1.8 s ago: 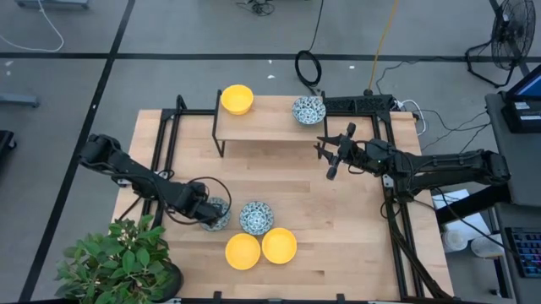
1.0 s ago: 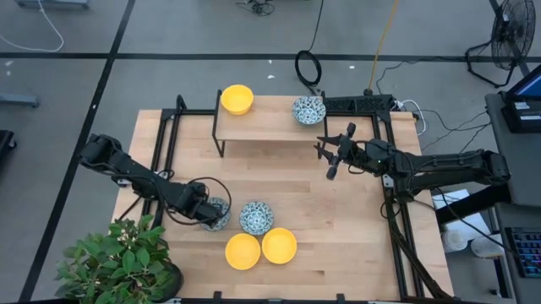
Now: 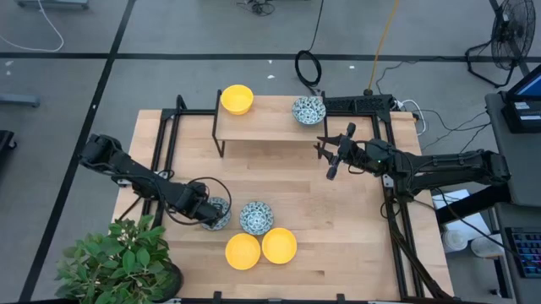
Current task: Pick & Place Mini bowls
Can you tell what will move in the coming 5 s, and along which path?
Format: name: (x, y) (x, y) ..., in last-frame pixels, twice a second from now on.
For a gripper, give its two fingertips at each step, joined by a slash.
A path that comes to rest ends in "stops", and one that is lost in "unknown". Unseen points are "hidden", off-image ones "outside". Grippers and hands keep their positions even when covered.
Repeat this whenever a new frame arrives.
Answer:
blue patterned bowl: (214, 214) (214, 214) (214, 214) (214, 214) (214, 214) (221, 207) (230, 199) (251, 179) (267, 157) (274, 150) (278, 148)
robot's left gripper: (196, 210)/(198, 211) (196, 211)/(198, 211) (196, 211)/(198, 211) (196, 211)/(198, 211) (196, 211)/(198, 211) (197, 209)/(199, 209) (216, 191)/(216, 191) (241, 167)/(241, 167) (255, 142)/(256, 143) (265, 141)/(265, 141) (268, 147)/(268, 147)
robot's right gripper: (314, 144)/(317, 138) (314, 144)/(317, 138) (314, 144)/(317, 138) (314, 144)/(317, 138) (314, 144)/(317, 138) (314, 144)/(317, 138) (314, 144)/(317, 138) (308, 158)/(309, 150) (296, 168)/(302, 150) (280, 168)/(287, 150) (284, 152)/(290, 142)

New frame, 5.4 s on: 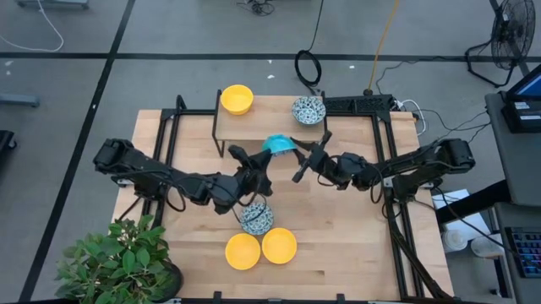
blue patterned bowl: (279, 145) (283, 148) (284, 127) (285, 105) (301, 89) (316, 92) (311, 105) stops
robot's left gripper: (270, 147)/(271, 148) (272, 161)/(276, 167) (268, 177)/(270, 183) (268, 173)/(268, 177) (265, 176)/(265, 176) stops
robot's right gripper: (288, 145)/(289, 143) (291, 145)/(291, 145) (293, 141)/(293, 141) (293, 87)/(293, 87) (307, 83)/(307, 83) (325, 90)/(325, 89) (319, 103)/(320, 103) (316, 107)/(318, 106) (315, 105)/(318, 103) (315, 82)/(319, 79) (313, 90)/(316, 87)

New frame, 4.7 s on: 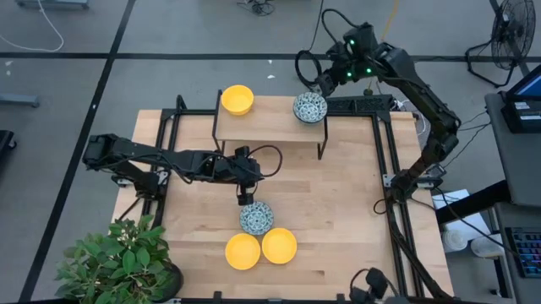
yellow bowl: (279, 246) (279, 246) (279, 246) (279, 246) (279, 246) (283, 245) (292, 245) (301, 244) (308, 228) (310, 191) (313, 153)
robot's left gripper: (264, 175)/(264, 177) (260, 187)/(260, 187) (247, 197)/(247, 199) (252, 197)/(252, 199) (253, 185)/(254, 187) (255, 180)/(255, 181) (259, 176)/(259, 177) (262, 169)/(262, 170) (262, 169)/(263, 170) (264, 187)/(264, 188) (283, 189)/(283, 192)
robot's right gripper: (315, 81)/(319, 78) (307, 108)/(309, 104) (304, 147)/(304, 141) (312, 197)/(309, 189) (303, 232)/(303, 219) (289, 234)/(294, 225) (293, 240)/(299, 232) (303, 235)/(306, 231) (310, 220)/(310, 220) (311, 182)/(311, 182) (333, 135)/(333, 135)

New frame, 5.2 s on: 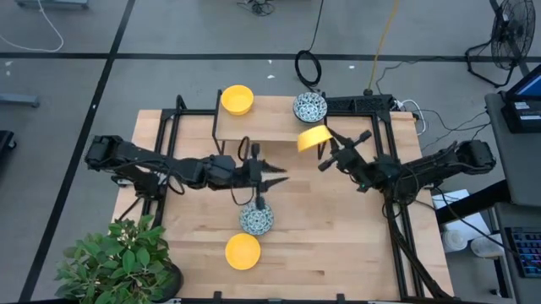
yellow bowl: (314, 139) (306, 133) (307, 132) (303, 127) (284, 117) (251, 101) (238, 82) (237, 84) (237, 91) (233, 102) (233, 104)
robot's left gripper: (288, 170)/(289, 176) (292, 145)/(296, 159) (290, 129)/(295, 141) (288, 122)/(291, 129) (278, 117)/(278, 117) (233, 89)/(233, 89) (221, 68)/(221, 68) (225, 81)/(225, 81) (223, 88)/(223, 88) (220, 99)/(221, 99) (219, 100)/(220, 100)
robot's right gripper: (327, 128)/(327, 128) (317, 123)/(317, 123) (317, 125)/(317, 125) (315, 129)/(315, 129) (310, 135)/(316, 129) (306, 150)/(312, 141) (322, 147)/(325, 139) stops

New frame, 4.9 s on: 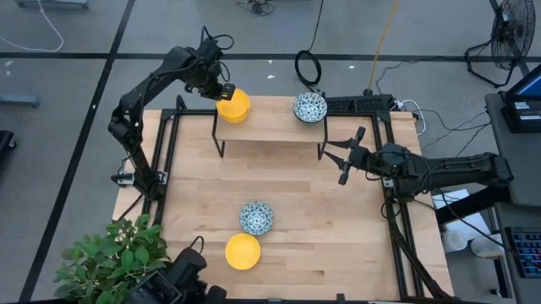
robot's left gripper: (220, 100)/(220, 100) (216, 95)/(224, 97) (233, 66)/(242, 71) (250, 107)/(251, 123) (242, 193)/(244, 211) (239, 225)/(240, 240) (231, 215)/(235, 226) (229, 211)/(233, 222) (229, 210)/(234, 221) (225, 208)/(231, 218) (238, 205)/(243, 215)

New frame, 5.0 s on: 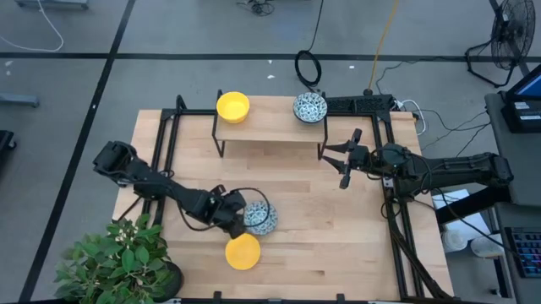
blue patterned bowl: (260, 218) (262, 218) (262, 218) (260, 217) (256, 217) (261, 203) (275, 166) (280, 151) (282, 149) (286, 149) (286, 154)
robot's left gripper: (238, 205)/(243, 215) (252, 194)/(257, 204) (246, 210)/(252, 218) (243, 209)/(250, 217) (243, 209)/(247, 214) (256, 197)/(256, 197) (266, 142)/(266, 143) (269, 136)/(269, 136) (273, 139)/(273, 140) (272, 143)/(278, 149) (270, 176)/(277, 192)
robot's right gripper: (321, 155)/(324, 147) (321, 155)/(324, 147) (321, 155)/(324, 147) (321, 155)/(324, 147) (321, 154)/(324, 147) (321, 155)/(323, 147) (309, 163)/(313, 152) (289, 169)/(296, 152) (289, 155)/(297, 144) (296, 145)/(296, 144) (296, 145)/(296, 145)

